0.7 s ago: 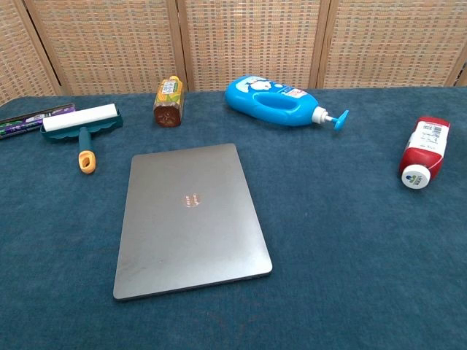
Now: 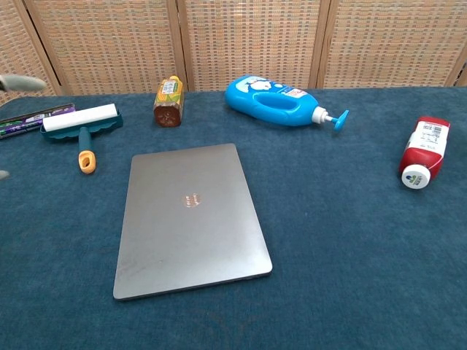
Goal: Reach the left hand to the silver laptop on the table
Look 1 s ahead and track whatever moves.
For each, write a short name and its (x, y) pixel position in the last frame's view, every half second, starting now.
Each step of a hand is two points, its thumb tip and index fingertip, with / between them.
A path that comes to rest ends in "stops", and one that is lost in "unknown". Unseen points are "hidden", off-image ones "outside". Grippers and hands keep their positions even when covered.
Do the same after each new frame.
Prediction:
left robot hand: (7, 174)/(45, 85) (127, 189)/(164, 169) (166, 207)/(199, 196)

